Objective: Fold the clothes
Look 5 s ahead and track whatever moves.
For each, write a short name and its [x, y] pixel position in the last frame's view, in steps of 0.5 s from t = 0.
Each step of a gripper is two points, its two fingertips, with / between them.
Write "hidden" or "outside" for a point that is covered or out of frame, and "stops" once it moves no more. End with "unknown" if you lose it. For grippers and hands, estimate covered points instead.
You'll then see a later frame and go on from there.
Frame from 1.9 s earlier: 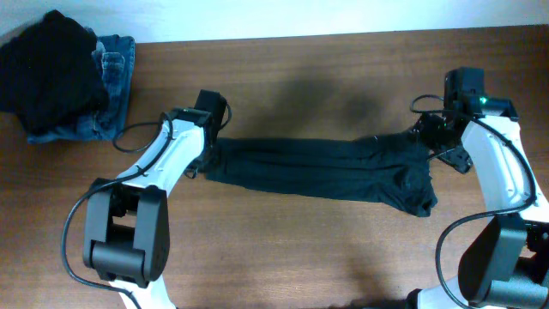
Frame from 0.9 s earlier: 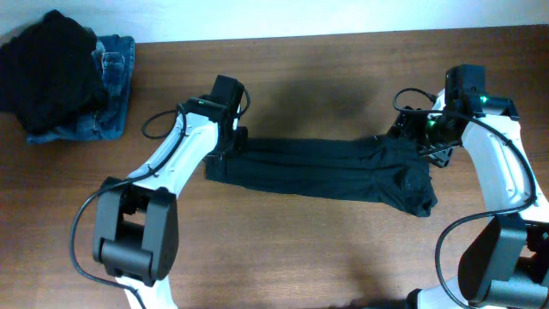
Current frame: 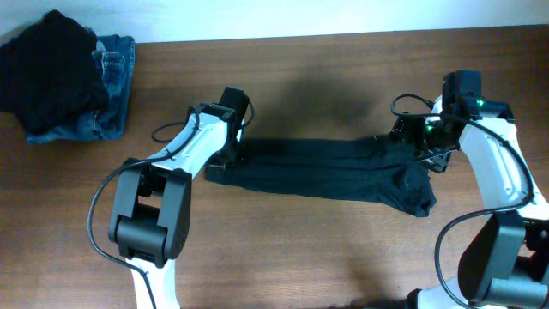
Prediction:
robot's left gripper: [229, 166]/[229, 166] [218, 167]/[218, 167] [211, 168]/[218, 169] [199, 168]/[222, 169] [198, 168]/[222, 169] [198, 165]/[222, 166] [192, 149]/[227, 150] [184, 147]/[217, 142] [195, 158]/[226, 153] [180, 155]/[210, 147] [188, 158]/[217, 150]
robot's right gripper: [388, 139]/[418, 159] [384, 146]/[413, 166] [378, 161]/[380, 162] [388, 175]/[390, 176] [398, 175]/[404, 178] [383, 156]/[416, 168] [366, 137]/[400, 154] [364, 138]/[399, 155] [359, 149]/[392, 166] stops

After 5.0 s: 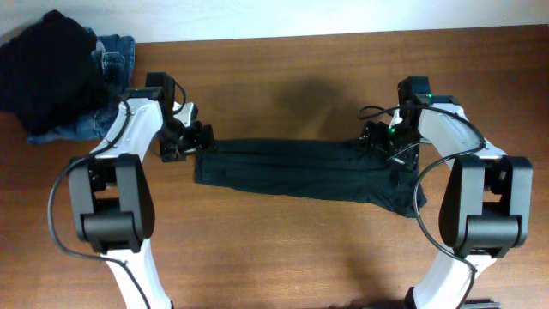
dark green garment: [322, 171] [322, 171] [323, 171] [323, 171] [323, 171] [293, 173] [265, 173] [271, 173] [276, 173] stops
robot's left gripper: [188, 158]/[217, 150] [195, 160]/[222, 151] [202, 169]/[228, 159] [213, 170]/[222, 166] [212, 172]/[215, 171] [184, 181]/[185, 180] [157, 177]/[159, 176] [161, 170]/[164, 169] [189, 169]/[192, 169] [204, 169]/[206, 169] [211, 172]/[213, 172]

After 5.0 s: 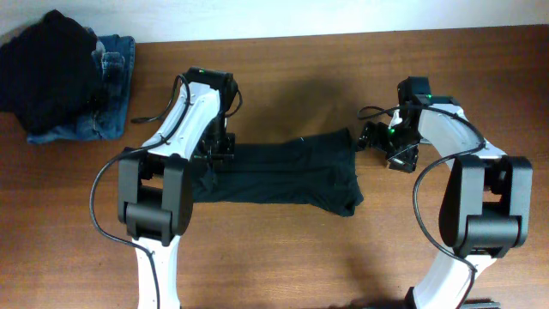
robot's left gripper: [211, 172]/[213, 172] [212, 172]/[224, 172] [211, 172]/[228, 172] [223, 173]/[236, 174] [231, 163]/[244, 165] [189, 154]/[209, 154] [199, 148]/[218, 147] [203, 152]/[221, 150] [215, 151]/[233, 149] [224, 150]/[242, 147] [234, 157]/[250, 153]

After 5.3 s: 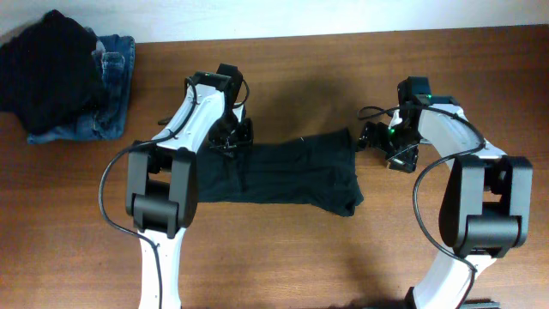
dark green garment: [280, 173] [280, 173] [280, 173] [280, 173] [280, 173] [280, 173] [280, 173] [281, 173] [283, 173] [285, 174] [296, 173]
robot's left gripper: [235, 156]/[251, 153] [226, 146]/[247, 143] [175, 152]/[212, 145] [183, 167]/[217, 160] stops
robot's right gripper: [358, 149]/[390, 166] [358, 149]/[390, 166] [358, 149]/[390, 166] [358, 149]/[390, 166] [357, 149]/[389, 165] [343, 165]/[373, 174] [340, 170]/[367, 178] [324, 174]/[350, 179] [337, 177]/[347, 179] [347, 181]/[347, 181] [370, 180]/[371, 180]

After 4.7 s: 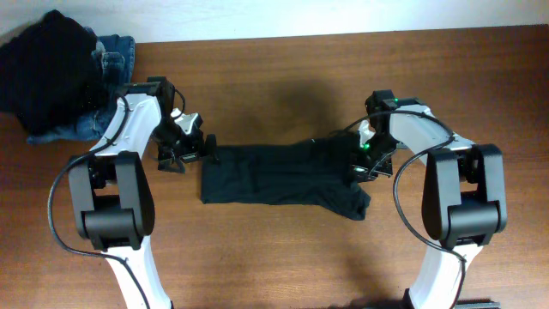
dark green garment: [290, 174] [301, 172] [313, 170] [309, 171] [298, 173] [295, 173] [287, 173] [284, 172] [303, 166] [328, 165] [329, 167]
robot's right gripper: [353, 181]/[353, 181] [383, 170]/[384, 170] [376, 158]/[377, 159] [355, 162]/[356, 162] [318, 166]/[318, 166] [309, 164]/[310, 164] [292, 162]/[293, 162] [318, 154]/[318, 154] [371, 149]/[371, 149] [399, 152]/[399, 152] [375, 144]/[376, 144]

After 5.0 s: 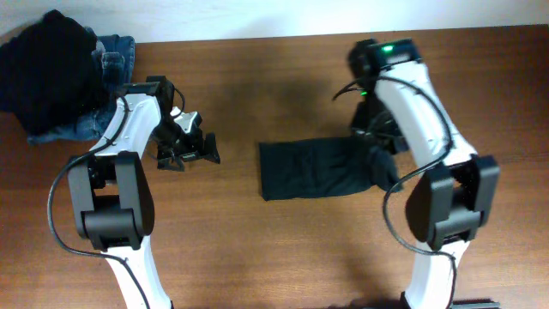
dark green garment: [330, 167] [311, 170] [304, 171] [297, 172] [289, 173] stops
robot's right gripper: [379, 144]/[380, 144] [329, 147]/[330, 147] [308, 154]/[308, 154] [292, 158]/[292, 158] [278, 160]/[278, 160] [269, 161]/[275, 161] [230, 171]/[260, 165] [263, 164]/[296, 157] [302, 143]/[337, 144] [290, 159]/[312, 162] [287, 155]/[288, 155]

